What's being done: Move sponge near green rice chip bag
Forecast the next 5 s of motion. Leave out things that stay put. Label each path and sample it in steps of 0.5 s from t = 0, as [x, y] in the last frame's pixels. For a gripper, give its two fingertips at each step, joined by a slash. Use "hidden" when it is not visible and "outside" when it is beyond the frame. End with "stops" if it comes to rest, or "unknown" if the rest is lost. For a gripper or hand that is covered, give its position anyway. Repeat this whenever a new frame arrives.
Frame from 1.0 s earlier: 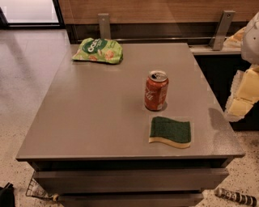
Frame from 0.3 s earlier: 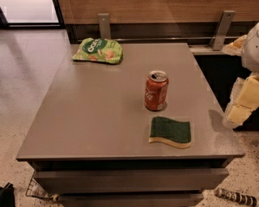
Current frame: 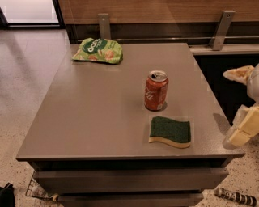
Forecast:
green and yellow sponge: [170, 132] [170, 132] [170, 132] [170, 132] [170, 132] [170, 132] [169, 130] [168, 129] [167, 129] [172, 126] [186, 115]
robot gripper: [224, 74]/[225, 146] [219, 89]/[218, 156] [204, 91]/[201, 156] [197, 89]/[194, 154] [192, 93]/[190, 155] [186, 100]/[185, 155] [181, 107]/[179, 150] [175, 115]/[173, 144] [173, 118]/[171, 143] [178, 115]/[175, 140] [193, 104]/[190, 128]

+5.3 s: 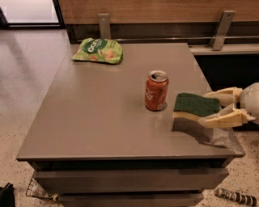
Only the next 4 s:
green and yellow sponge: [196, 108] [196, 84] [195, 59] [185, 43] [155, 42] [141, 44] [137, 45] stops
robot gripper: [203, 97]/[199, 121] [203, 73]/[197, 95] [203, 50]/[195, 70] [194, 35]/[184, 52] [165, 36]/[155, 50] [151, 38]/[141, 51] [146, 40]/[137, 52] stops

